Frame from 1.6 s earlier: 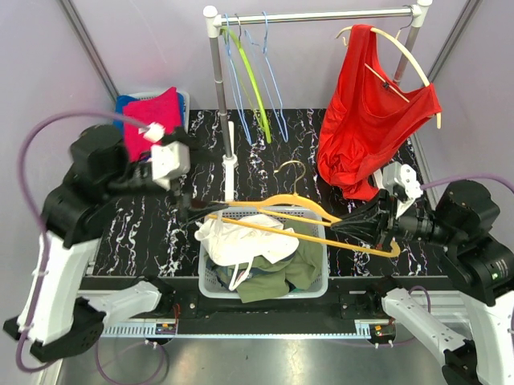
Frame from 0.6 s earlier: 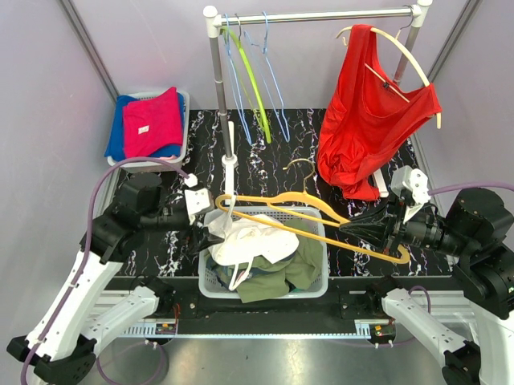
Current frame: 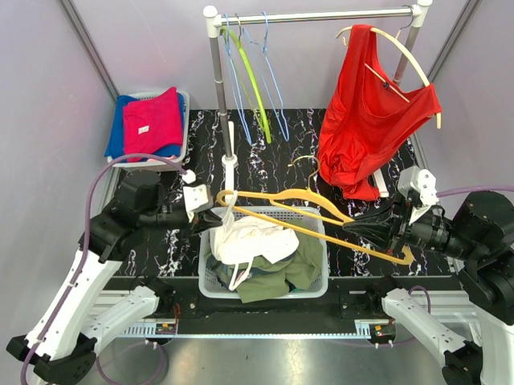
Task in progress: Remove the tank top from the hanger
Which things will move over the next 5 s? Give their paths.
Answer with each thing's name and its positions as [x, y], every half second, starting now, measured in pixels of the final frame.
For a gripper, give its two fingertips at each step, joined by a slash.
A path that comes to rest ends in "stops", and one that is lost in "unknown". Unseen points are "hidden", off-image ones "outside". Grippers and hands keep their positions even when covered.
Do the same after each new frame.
yellow hanger: [316, 217] [330, 220] [343, 222] [355, 187] [358, 156] [341, 127] [320, 99] [314, 85] [310, 79] [304, 71] [305, 79]
white tank top: [251, 240] [258, 232] [264, 224] [259, 233] [253, 247] stops
robot's left gripper: [223, 223]/[223, 223] [210, 189]/[210, 189] [223, 183]/[223, 183] [228, 215]/[228, 215] [234, 222]/[234, 222] [224, 217]/[228, 246] [216, 169]/[229, 203] [195, 144]/[216, 182] [189, 137]/[212, 175] [188, 135]/[212, 173] [191, 136]/[216, 167]
robot's right gripper: [344, 220]/[344, 220] [349, 240]/[349, 240] [384, 239]/[384, 239] [403, 188]/[403, 188] [377, 162]/[377, 162] [348, 135]/[348, 135] [332, 104]/[332, 104] [321, 85]/[321, 85] [319, 85]/[319, 85] [322, 93]/[349, 87] [419, 70]/[457, 79]

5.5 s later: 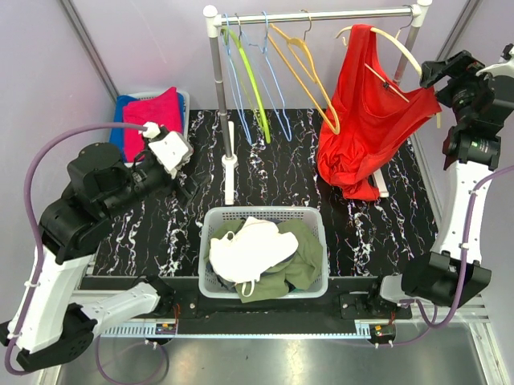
red tank top: [366, 120] [365, 121] [361, 124] [354, 130] [355, 129] [354, 126] [354, 125] [354, 125] [354, 125] [353, 124] [353, 121]
cream hanger: [392, 66] [390, 67] [385, 69] [372, 71] [376, 71] [378, 71] [381, 71] [382, 70] [383, 70] [383, 69] [382, 66]
robot's left gripper: [185, 143]/[211, 174] [183, 146]/[209, 178] [183, 145]/[209, 177] [183, 144]/[209, 176] [179, 144]/[206, 176] [177, 145]/[204, 177] stops
robot's right gripper: [427, 64]/[451, 79] [406, 74]/[423, 82] [385, 77]/[397, 78] [374, 80]/[396, 81] [346, 63]/[374, 64] [352, 77]/[383, 78] [365, 82]/[398, 83] [372, 77]/[407, 79] [377, 84]/[404, 86] [386, 92]/[387, 92] [386, 82]/[388, 82]

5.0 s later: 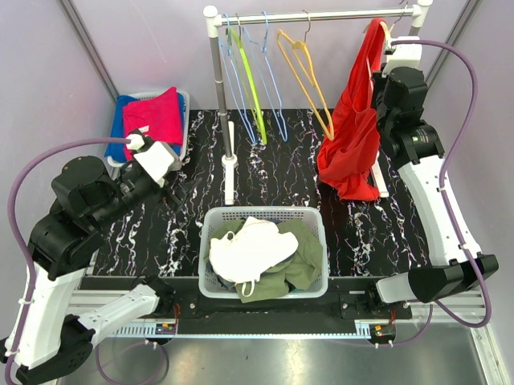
red tank top: [353, 121] [351, 120] [357, 126] [389, 122] [400, 151] [320, 161] [301, 124] [286, 150] [277, 191] [276, 220] [278, 226]
cream hanger: [382, 66] [375, 68] [383, 85] [434, 78] [487, 83] [423, 49] [373, 15] [306, 53] [284, 125] [281, 174] [283, 180]
robot's left gripper: [175, 146]/[202, 177] [174, 147]/[201, 178] [174, 147]/[201, 178] [173, 147]/[200, 178] [167, 150]/[196, 181] [164, 152]/[193, 183] [168, 154]/[196, 185] [169, 155]/[197, 186] [166, 148]/[193, 185] [187, 146]/[206, 192] [248, 140]/[256, 176]
robot's right gripper: [387, 83]/[389, 83] [383, 80]/[384, 80] [390, 112]/[392, 112] [476, 115]/[479, 114] outside [468, 89]/[471, 87] [433, 6]/[435, 4] [369, 70]/[371, 68] [338, 147]/[339, 145] [334, 184]/[334, 182] [329, 184]/[330, 182]

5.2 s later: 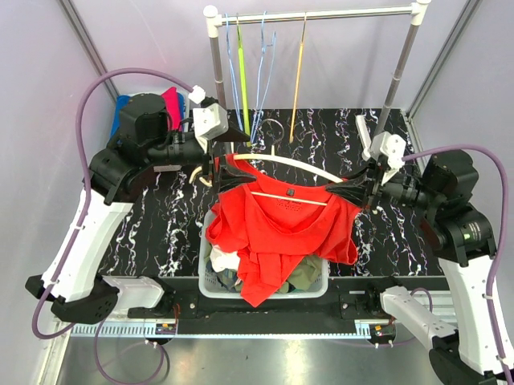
red tank top: [278, 226] [274, 224] [272, 224] [273, 235] [273, 241] stops
cream hanger: [284, 180] [270, 173] [267, 174] [266, 200] [265, 213] stops
robot's left gripper: [250, 139]/[257, 176] [252, 139]/[258, 176] [258, 152]/[259, 160] [236, 142]/[238, 149] [228, 176]/[230, 181] [223, 175]/[225, 181] [224, 169]/[227, 180] [222, 163]/[228, 183] [221, 161]/[227, 181] stops
robot's right gripper: [327, 182]/[327, 181] [319, 175]/[319, 173] [317, 174]/[317, 172] [324, 175]/[332, 159] [313, 169]/[330, 158] [298, 181]/[313, 176] [294, 197]/[310, 193] [298, 203]/[298, 203] [303, 179]/[304, 179] [294, 195]/[315, 191] [297, 204]/[307, 203]

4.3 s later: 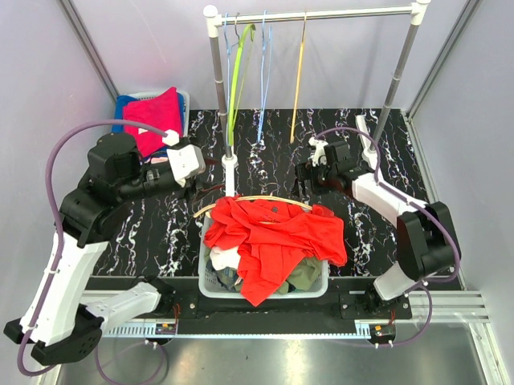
white tank top: [251, 250] [251, 250] [251, 250] [251, 250] [251, 250] [251, 250] [251, 250] [251, 250] [251, 250] [242, 255] [242, 259]
robot's left gripper: [219, 161]/[225, 182] [217, 161]/[224, 181] [216, 160]/[224, 181] [214, 160]/[222, 181] [212, 160]/[220, 181] [211, 159]/[219, 180] [209, 161]/[217, 181] [211, 166]/[218, 185] [217, 162]/[224, 179] [217, 152]/[224, 170] [213, 152]/[221, 170]
robot's right gripper: [293, 194]/[314, 189] [294, 203]/[310, 201] [301, 194]/[301, 194] [301, 194]/[324, 195] [306, 207]/[324, 219] [297, 196]/[303, 205] [297, 191]/[300, 198] [302, 182]/[310, 198] [298, 193]/[301, 209] [286, 198]/[285, 206] [286, 204]/[286, 205]

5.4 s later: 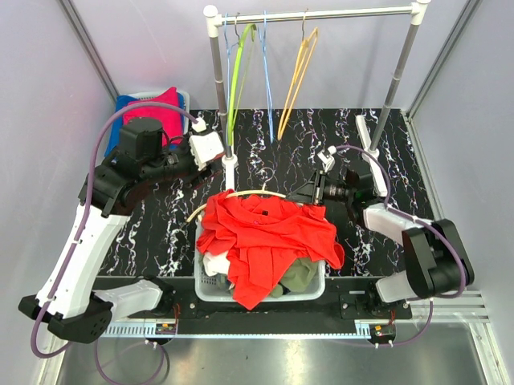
cream hanger: [259, 209] [262, 209] [260, 211] [263, 214] [264, 214] [264, 214] [264, 214] [265, 213] [264, 212] [261, 206] [263, 198]
robot's left gripper: [214, 152]/[221, 170] [210, 196]/[217, 216] [170, 181]/[187, 204] [183, 202]/[191, 226] [192, 195]/[198, 215] [195, 200]/[199, 218] [198, 208]/[198, 208] [198, 205]/[201, 222] [199, 207]/[199, 208] [193, 190]/[193, 191] [188, 187]/[189, 187]
robot's right gripper: [288, 199]/[288, 199] [291, 202]/[292, 201] [290, 204]/[291, 203] [291, 205]/[292, 204] [291, 205]/[292, 205] [292, 205]/[292, 205] [292, 206]/[293, 206] [293, 203]/[293, 203] [292, 207]/[292, 207] [292, 202]/[293, 202] [300, 199]/[300, 198]

